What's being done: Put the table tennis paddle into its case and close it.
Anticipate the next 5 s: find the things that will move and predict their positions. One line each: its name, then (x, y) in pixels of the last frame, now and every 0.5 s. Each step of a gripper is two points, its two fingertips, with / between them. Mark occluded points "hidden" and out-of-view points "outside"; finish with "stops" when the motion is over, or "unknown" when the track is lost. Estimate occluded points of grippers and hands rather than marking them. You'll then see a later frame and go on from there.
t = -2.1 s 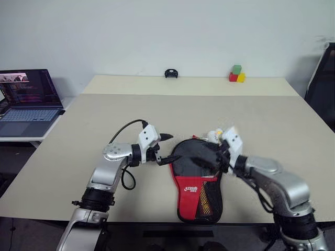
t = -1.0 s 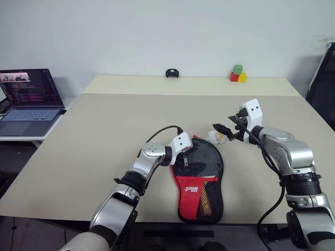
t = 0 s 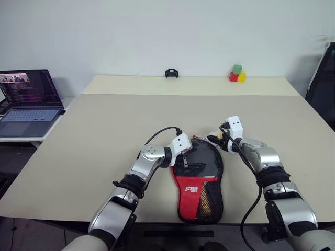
red and black paddle case: (197, 179) (199, 180) (201, 182) (203, 183) (205, 185) (209, 192) (212, 194) (211, 193) (210, 192) (207, 190) (208, 188)
white plush zipper charm: (217, 139) (223, 140) (233, 148) (247, 172) (258, 205) (257, 228) (254, 234) (246, 217) (238, 199) (243, 208) (244, 205)
left gripper: (206, 166)/(199, 150) (207, 166)/(201, 150) (209, 171)/(204, 153) (209, 177)/(206, 157) (210, 180)/(208, 159) (214, 186)/(213, 165) (217, 189)/(216, 167) (217, 187)/(215, 165) (216, 185)/(215, 162) (206, 178)/(200, 156) (184, 162)/(175, 144)
right gripper: (207, 137)/(217, 130) (214, 139)/(222, 134) (223, 146)/(230, 143) (235, 170)/(241, 166) (244, 204)/(251, 199) (242, 228)/(250, 222) (238, 234)/(247, 227) (234, 213)/(243, 202) (229, 191)/(239, 177) (215, 154)/(227, 145) (207, 157)/(218, 147)

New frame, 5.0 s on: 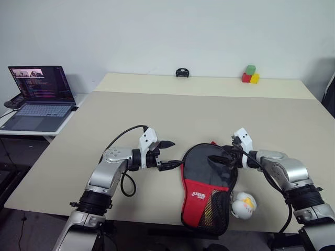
red and black paddle case: (208, 188) (207, 188) (205, 186) (198, 182) (193, 179) (193, 177) (195, 178) (197, 178) stops
white plush zipper charm: (244, 205) (243, 205) (240, 203) (236, 200) (234, 197) (233, 193) (236, 195) (237, 195) (237, 195) (238, 195) (240, 197)
left gripper: (184, 162)/(175, 144) (182, 163)/(173, 145) (180, 164)/(171, 146) (180, 164)/(171, 146) (182, 165)/(173, 146) (185, 166)/(176, 147) (193, 165)/(184, 146) (200, 166)/(193, 147) (205, 172)/(200, 151) (208, 175)/(205, 153) (209, 176)/(206, 154)
right gripper: (207, 157)/(218, 147) (209, 155)/(217, 147) (209, 150)/(209, 145) (200, 143)/(196, 140) (194, 141)/(190, 138) (195, 140)/(193, 137) (206, 141)/(210, 136) (220, 158)/(227, 149) (225, 182)/(234, 168) (230, 200)/(239, 184) (233, 201)/(240, 188)

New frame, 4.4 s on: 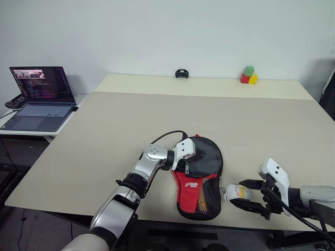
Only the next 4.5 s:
white plush zipper charm: (237, 195) (239, 196) (241, 198) (244, 206) (240, 230) (227, 250) (217, 250) (211, 247) (210, 237) (210, 234)
left gripper: (208, 175)/(205, 153) (209, 175)/(206, 154) (209, 176)/(206, 155) (209, 177)/(207, 156) (210, 179)/(208, 158) (211, 180)/(208, 158) (212, 181)/(209, 159) (213, 180)/(210, 159) (205, 177)/(202, 154) (164, 152)/(150, 137)
right gripper: (229, 200)/(239, 183) (232, 201)/(240, 187) (235, 201)/(241, 191) (239, 209)/(243, 200) (235, 233)/(240, 224) (222, 250)/(228, 247) (218, 240)/(222, 233) (224, 215)/(224, 193) (232, 147)/(239, 138) (247, 139)/(255, 132)

